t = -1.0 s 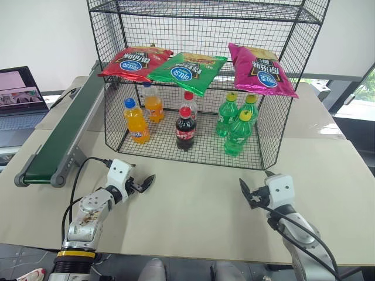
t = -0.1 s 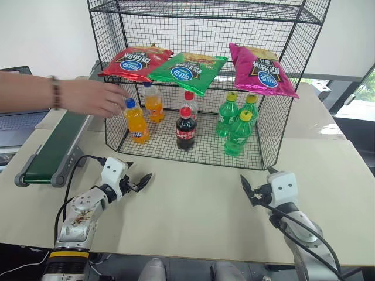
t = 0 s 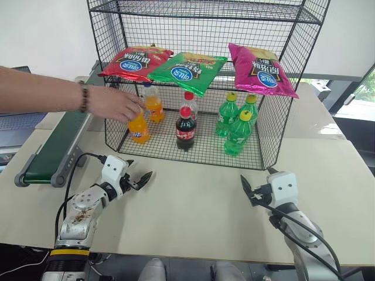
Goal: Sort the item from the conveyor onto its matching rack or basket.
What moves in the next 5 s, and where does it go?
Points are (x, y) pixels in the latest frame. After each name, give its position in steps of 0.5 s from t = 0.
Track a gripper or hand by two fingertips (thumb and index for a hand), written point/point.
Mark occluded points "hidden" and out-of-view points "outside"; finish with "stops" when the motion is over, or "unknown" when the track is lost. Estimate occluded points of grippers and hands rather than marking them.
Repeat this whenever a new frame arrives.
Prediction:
orange soda bottle with blue cap: (137, 122) (87, 68) (86, 55) (86, 62) (77, 71) (67, 83) (53, 99) (36, 118) (29, 132) (29, 141) (70, 132)
left gripper: (134, 160)/(153, 171) (133, 159)/(151, 170) (128, 158)/(147, 170) (123, 159)/(142, 169) (87, 143)/(114, 150) (22, 150)/(56, 146) (16, 147)/(49, 142) (13, 141)/(46, 137) (10, 136)/(44, 132) (10, 133)/(44, 128) (54, 121)/(85, 118)
right gripper: (240, 174)/(267, 167) (240, 174)/(267, 167) (240, 175)/(267, 167) (239, 176)/(265, 167) (224, 168)/(245, 151) (187, 146)/(199, 113) (178, 148)/(188, 111) (175, 152)/(184, 112) (178, 154)/(187, 115) (182, 156)/(193, 119) (192, 158)/(205, 127)
human hand: (135, 107)/(146, 108) (80, 53)/(87, 51) (76, 41)/(84, 38) (75, 44)/(92, 40) outside outside outside outside outside outside outside

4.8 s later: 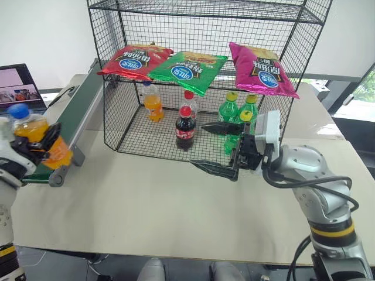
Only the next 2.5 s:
orange soda bottle with blue cap: (42, 138) (111, 124) (151, 117) (138, 124) (136, 125) (133, 128)
left gripper: (26, 126)/(60, 122) (97, 114)/(124, 112) (138, 109)/(160, 108) (126, 114)/(149, 112) (120, 120)/(144, 123) (115, 142)/(138, 150)
right gripper: (189, 161)/(200, 126) (195, 153)/(214, 128) (202, 151)/(225, 133) (202, 150)/(225, 132) (198, 151)/(220, 133) (199, 159)/(219, 140)

